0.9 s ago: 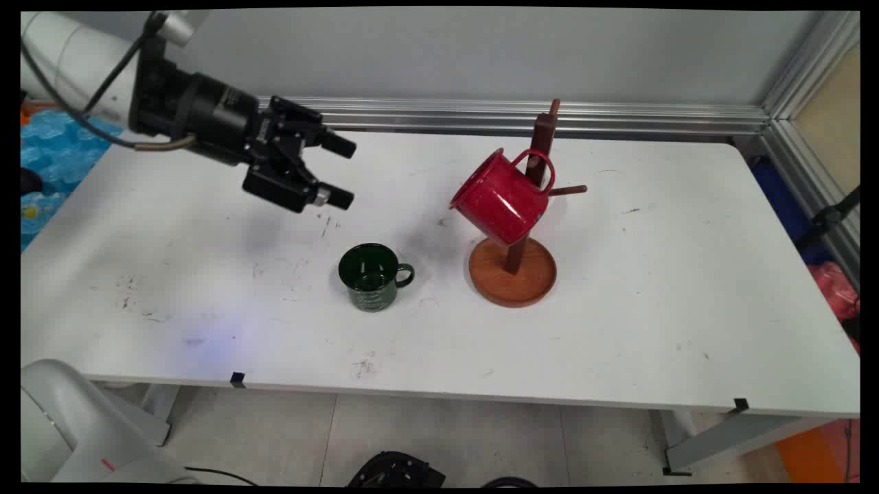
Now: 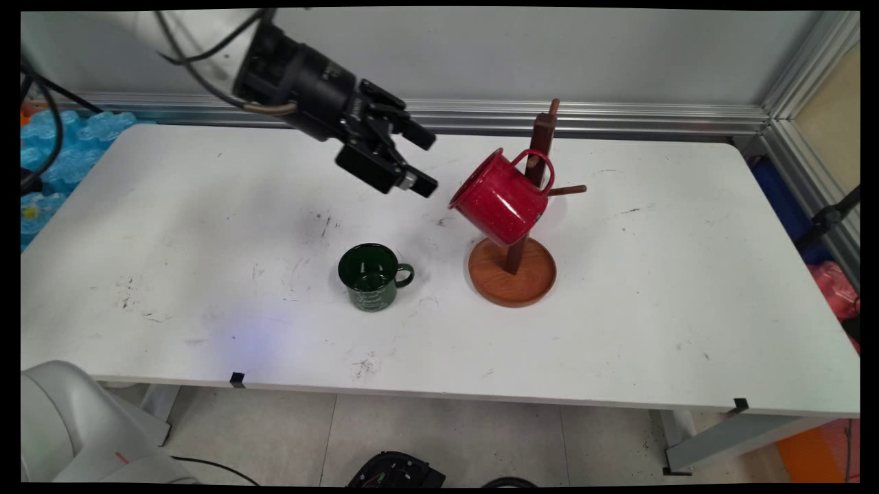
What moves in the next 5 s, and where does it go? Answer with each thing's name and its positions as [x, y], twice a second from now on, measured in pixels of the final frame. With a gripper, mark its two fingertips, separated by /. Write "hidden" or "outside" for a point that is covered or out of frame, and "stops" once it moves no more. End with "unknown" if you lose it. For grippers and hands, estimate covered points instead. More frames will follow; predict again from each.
red mug: [503, 196] [503, 196] [503, 196] [507, 196] [517, 191] [519, 190] [525, 185] [518, 181] [476, 169] [434, 157] [391, 132]
black robot gripper: [434, 188]/[433, 141] [459, 206]/[461, 160] [481, 224]/[483, 176] [503, 237]/[504, 192] [515, 232]/[515, 216] [518, 232]/[518, 222] [523, 231]/[523, 221] [514, 231]/[514, 220] [473, 220]/[474, 209] [432, 208]/[433, 197] [391, 181]/[393, 171]

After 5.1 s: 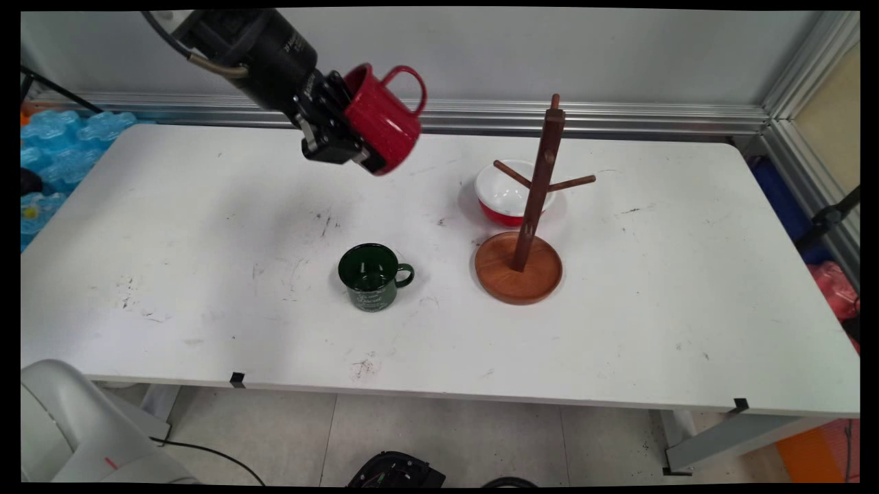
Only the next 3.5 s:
red mug: [379, 119] [363, 108] [364, 117] [362, 145] [360, 169] [360, 184] [361, 192] [361, 198]
black robot gripper: [380, 167]/[382, 158] [365, 153]/[367, 145] [367, 159]/[368, 151] [362, 183]/[363, 175] [360, 204]/[361, 196] [358, 217]/[360, 208] [358, 225]/[359, 215] [357, 231]/[358, 220]

